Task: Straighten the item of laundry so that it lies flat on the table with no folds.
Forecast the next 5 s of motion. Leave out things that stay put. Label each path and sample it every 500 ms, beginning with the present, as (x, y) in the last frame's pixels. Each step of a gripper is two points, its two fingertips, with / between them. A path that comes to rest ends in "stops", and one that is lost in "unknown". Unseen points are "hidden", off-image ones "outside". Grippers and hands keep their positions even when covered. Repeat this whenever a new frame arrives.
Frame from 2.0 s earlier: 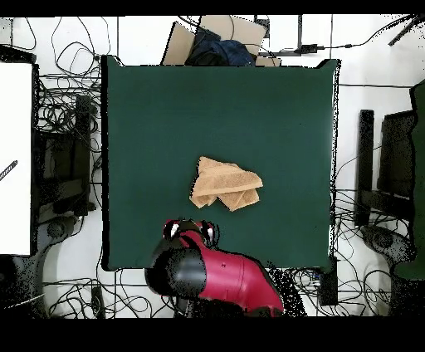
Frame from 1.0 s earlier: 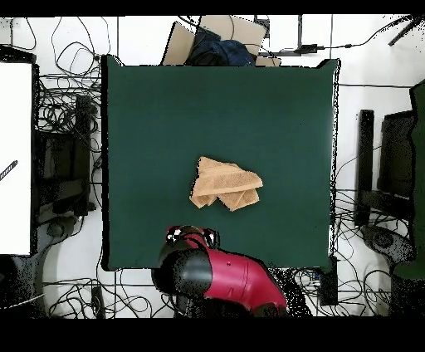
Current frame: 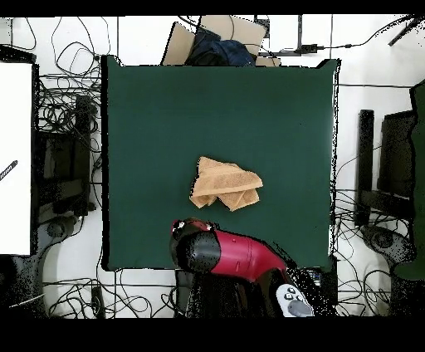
gripper: (187, 223)/(201, 224) (188, 219)/(201, 220) (194, 221)/(208, 222) (198, 220)/(211, 221) (201, 214)/(214, 214) (202, 204)/(215, 204) (203, 198)/(216, 198) (206, 196)/(219, 197) (206, 200)/(219, 200) (203, 204)/(216, 204) (203, 204)/(215, 204)

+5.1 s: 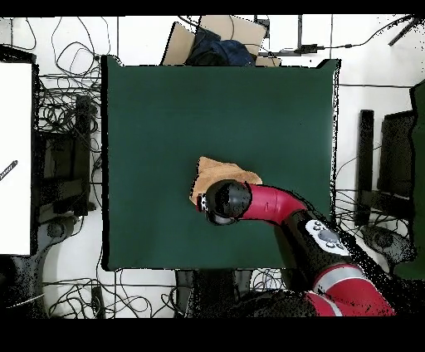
gripper: (203, 204)/(215, 204) (201, 203)/(214, 202) (203, 196)/(215, 195) (202, 198)/(214, 197) (203, 197)/(215, 196) (211, 192)/(224, 191) (213, 192)/(226, 191) (207, 195)/(220, 194) (208, 191)/(220, 190) (208, 184)/(221, 184) (210, 181)/(222, 180)

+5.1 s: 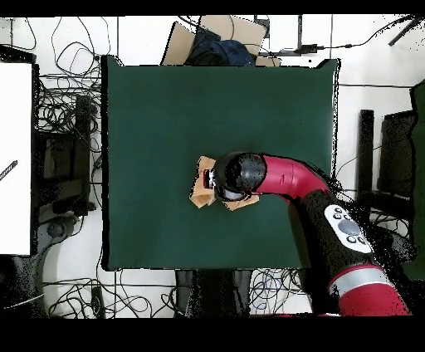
gripper: (210, 181)/(223, 180) (216, 173)/(229, 173) (216, 168)/(228, 168) (209, 169)/(222, 168) (205, 169)/(217, 168) (200, 169)/(213, 168) (197, 169)/(209, 168) (197, 168)/(209, 167) (197, 165)/(209, 163) (197, 163)/(209, 162) (203, 163)/(203, 163)

